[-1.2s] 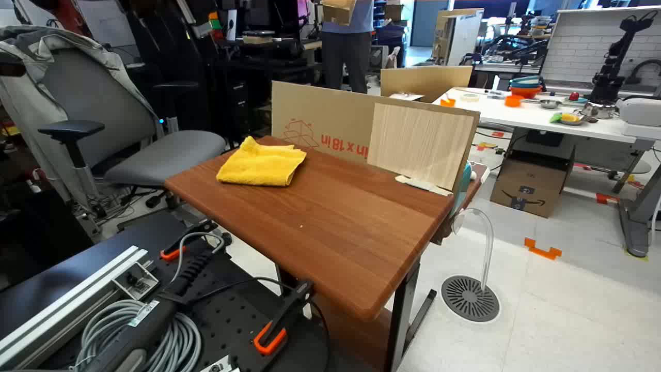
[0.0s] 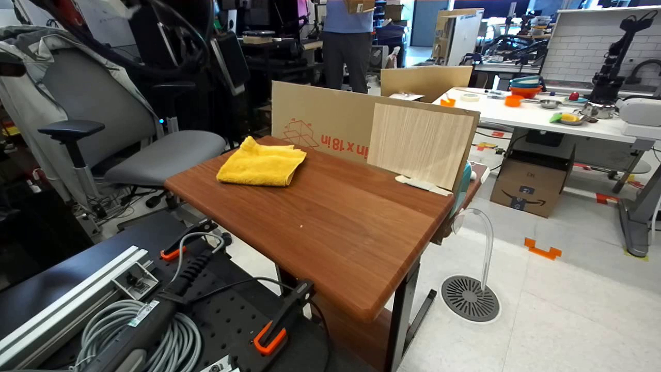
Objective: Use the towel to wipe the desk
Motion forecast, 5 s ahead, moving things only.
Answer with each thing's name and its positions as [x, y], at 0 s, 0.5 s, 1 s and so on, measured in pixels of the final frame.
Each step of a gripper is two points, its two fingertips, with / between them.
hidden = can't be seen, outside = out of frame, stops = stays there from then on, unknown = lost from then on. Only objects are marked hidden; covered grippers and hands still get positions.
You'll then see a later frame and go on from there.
yellow towel: [261, 163] [261, 163] [261, 163] [264, 166] [267, 169] [270, 171] [290, 203] [341, 247] [384, 265] [388, 242] [377, 235]
gripper: [239, 105]/[207, 91] [259, 135]/[234, 120] [260, 140]/[236, 123] [269, 158]/[248, 140] [269, 169]/[252, 155] [276, 191]/[260, 175] [286, 227]/[271, 204] [344, 281]/[336, 241] [372, 288]/[370, 243] [348, 220]/[342, 188] [328, 206]/[321, 178]

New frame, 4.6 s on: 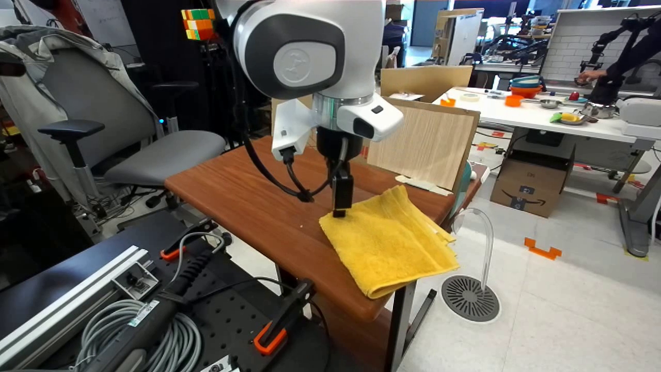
yellow towel: [387, 241] [375, 235] [375, 235] [359, 231] [343, 223] [326, 192] [334, 187] [340, 186] [337, 188] [326, 192] [281, 180]
gripper: [336, 214]/[330, 184] [331, 205]/[324, 175] [326, 223]/[321, 190] [306, 247]/[302, 214] [301, 227]/[294, 199] [297, 182]/[293, 159] [314, 179]/[314, 155] [335, 154]/[336, 126] [330, 171]/[331, 141] [310, 213]/[311, 184] [276, 201]/[270, 178]

